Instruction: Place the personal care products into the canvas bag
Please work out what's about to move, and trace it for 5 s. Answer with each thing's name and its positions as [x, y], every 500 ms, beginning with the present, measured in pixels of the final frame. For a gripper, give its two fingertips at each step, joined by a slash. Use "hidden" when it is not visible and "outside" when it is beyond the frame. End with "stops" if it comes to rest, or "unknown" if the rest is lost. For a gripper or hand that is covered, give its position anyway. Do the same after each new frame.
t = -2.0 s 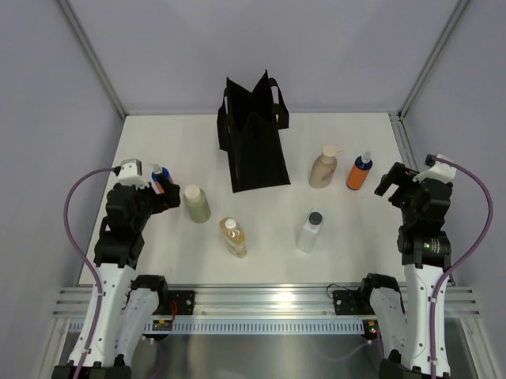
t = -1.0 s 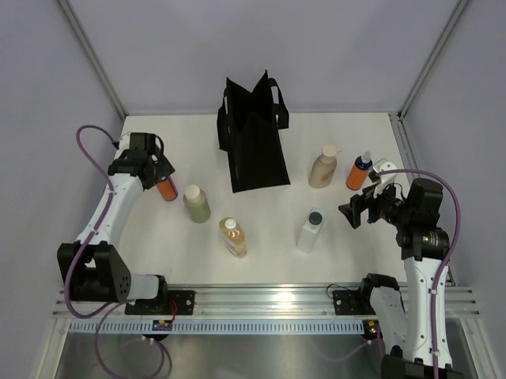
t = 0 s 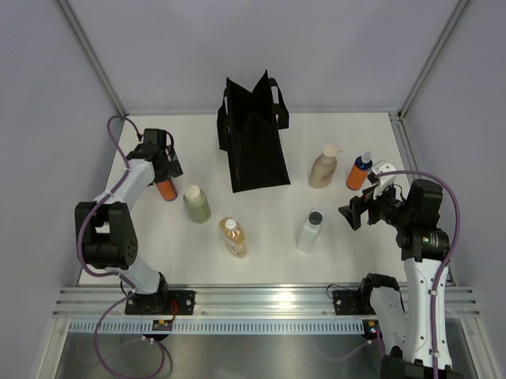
orange bottle with blue top: [164, 183] [164, 186] [186, 140] [226, 74] hidden hidden hidden hidden [267, 117] hidden hidden
black canvas bag: [255, 136] [255, 136] [255, 136] [255, 137] [257, 141] [258, 146] stops
robot's left gripper: [153, 182]/[174, 175] [154, 183]/[169, 178] [176, 138]/[194, 134] [229, 72]/[248, 69] [239, 99]/[256, 100] [251, 118]/[266, 122] [263, 120]/[277, 126] [260, 114]/[274, 119] [257, 110]/[272, 111] [257, 120]/[275, 121] [252, 115]/[276, 116]

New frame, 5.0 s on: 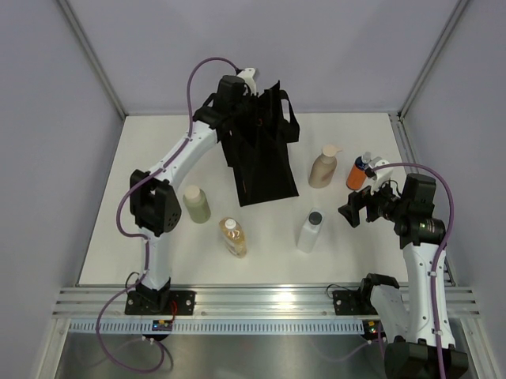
orange bottle with blue top: [359, 172] [359, 172] [359, 172] [359, 172] [359, 172] [359, 172] [360, 172] [362, 171] [341, 119] [293, 103] [263, 111]
robot's left gripper: [253, 115]/[276, 117] [239, 86]/[265, 90] [190, 127]/[219, 135] [191, 182]/[217, 191] [181, 180]/[209, 189] [180, 181]/[208, 189] [180, 181]/[208, 188] stops
robot's right gripper: [339, 208]/[361, 194] [338, 209]/[360, 193] [338, 201]/[357, 182] [361, 164]/[390, 163] [356, 169]/[383, 170] [352, 160]/[377, 162] [352, 162]/[371, 164] [352, 165]/[369, 165] [342, 103]/[362, 98] [272, 78]/[289, 66] [248, 102]/[263, 90]

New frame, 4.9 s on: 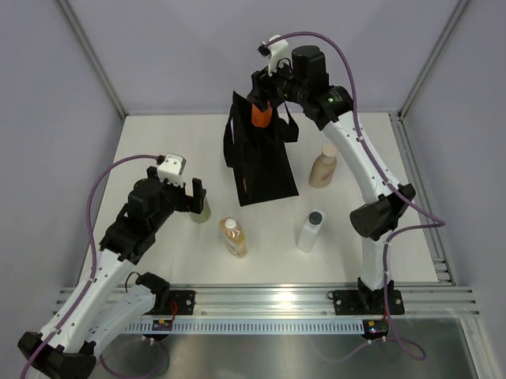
orange bottle with blue top: [263, 108] [265, 121] [261, 138] [266, 138] hidden hidden [259, 159] stops
black canvas bag: [260, 148] [260, 149] [261, 156] stops
robot's left gripper: [176, 182]/[205, 190] [176, 182]/[205, 190] [176, 182]/[205, 190] [176, 182]/[205, 190] [177, 182]/[205, 190] [178, 182]/[206, 189] [181, 192]/[206, 182] [184, 201]/[209, 189] stops
robot's right gripper: [248, 97]/[263, 86] [249, 122]/[261, 109] [241, 147]/[251, 133] [250, 139]/[261, 128] [252, 148]/[265, 138] [252, 142]/[269, 127] [288, 120]/[307, 96] [323, 179]/[343, 163] [330, 186]/[347, 173] stops

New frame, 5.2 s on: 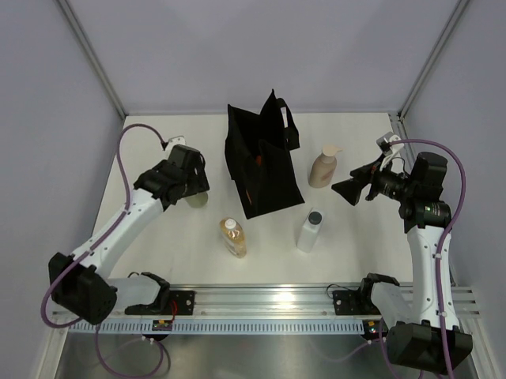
pale green bottle: [193, 189] [205, 113] [250, 106] [255, 123] [253, 133] hidden [246, 125] [252, 122] [257, 123] [260, 128] [266, 130]
black canvas bag: [263, 157] [263, 157] [263, 157] [263, 158] [263, 159] [263, 158] [259, 153] [259, 149] stops
robot's left gripper: [181, 189]/[202, 183] [186, 113]/[210, 108] [241, 108]/[264, 109] [238, 115]/[260, 121] [239, 124]/[260, 134] [249, 121]/[268, 131] [232, 116]/[252, 119] [237, 113]/[257, 112] [243, 119]/[263, 117] [246, 116]/[270, 117] [237, 78]/[265, 80]
robot's right gripper: [333, 185]/[351, 172] [335, 184]/[353, 172] [336, 184]/[354, 172] [337, 183]/[355, 172] [337, 183]/[354, 172] [337, 183]/[355, 172] [337, 183]/[355, 172] [337, 183]/[355, 172] [337, 183]/[355, 172] [337, 183]/[354, 172] [334, 172]/[357, 164]

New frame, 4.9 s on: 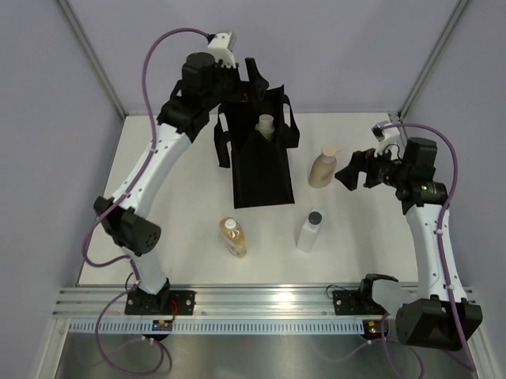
beige pump bottle: [323, 167] [323, 167] [323, 167] [323, 167] [324, 168] [321, 178] [320, 182] [322, 184] [326, 186] [321, 97] [263, 94]
robot's left gripper: [240, 80]/[267, 82] [173, 156]/[202, 162] [177, 197]/[204, 202] [177, 197]/[204, 203] stops
robot's right gripper: [336, 175]/[357, 166] [323, 160]/[348, 166] [314, 161]/[337, 170] [318, 156]/[339, 164] [318, 158]/[338, 164] [315, 169]/[334, 168] [312, 178]/[330, 172] [311, 182]/[332, 174] [318, 185]/[335, 178] [313, 101]/[333, 90] [252, 89]/[267, 79]

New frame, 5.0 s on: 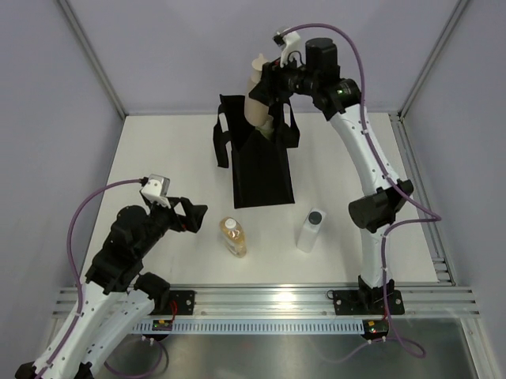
beige pump bottle: [258, 94] [240, 128] [237, 142] [238, 149] [240, 152] [241, 158] stops
amber bottle with white cap: [233, 237] [233, 237] [233, 237] [233, 237] [233, 237] [233, 237] [233, 237] [232, 236] [227, 202] [236, 116] [254, 118]
robot's left gripper: [180, 199]/[206, 205] [180, 199]/[206, 206] [179, 199]/[206, 206] [182, 200]/[207, 207] [193, 209]/[213, 204] [205, 222]/[229, 208] [219, 235]/[246, 224] [224, 234]/[239, 228] [215, 200]/[234, 200] [214, 96]/[235, 94] [245, 114]/[262, 116]
robot's right gripper: [250, 94]/[265, 84] [235, 138]/[246, 129] [233, 154]/[246, 145] [235, 160]/[248, 149] [241, 154]/[256, 139] [321, 114]/[348, 98] [331, 174]/[353, 168] [336, 172]/[356, 164] [339, 172]/[359, 165] stops

